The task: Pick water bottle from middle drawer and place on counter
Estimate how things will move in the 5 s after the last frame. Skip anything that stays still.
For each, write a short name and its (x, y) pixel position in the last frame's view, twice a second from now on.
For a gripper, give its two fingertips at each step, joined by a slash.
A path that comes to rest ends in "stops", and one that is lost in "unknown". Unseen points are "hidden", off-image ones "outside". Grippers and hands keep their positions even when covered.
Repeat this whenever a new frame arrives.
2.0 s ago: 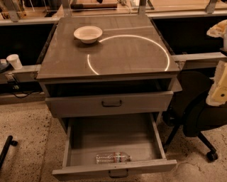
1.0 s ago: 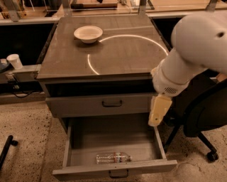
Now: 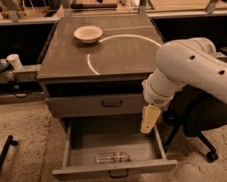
robot gripper with yellow fingers: (145, 132)/(143, 83) (142, 139)/(139, 96) (141, 144)/(137, 104) (141, 147)/(135, 111) (138, 150)/(133, 121) (135, 152)/(130, 129) (132, 157)/(128, 135) (130, 159)/(126, 140) (128, 160)/(124, 144) (127, 160)/(124, 150) (126, 159)/(124, 151)

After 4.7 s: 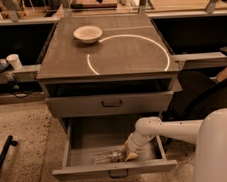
clear plastic water bottle: (110, 157) (109, 157) (113, 148) (119, 134) (123, 113) (125, 88) (124, 64) (125, 54) (125, 53) (126, 49) (124, 50)
robot gripper with yellow fingers: (126, 160)/(123, 152) (126, 158)/(124, 151) (132, 149)/(130, 141) (140, 136)/(138, 127) (147, 113)/(145, 104) (150, 88)/(148, 79) (148, 66)/(146, 57) (147, 60)/(147, 53) (143, 63)/(144, 57) (142, 63)/(145, 57) (140, 68)/(149, 53)

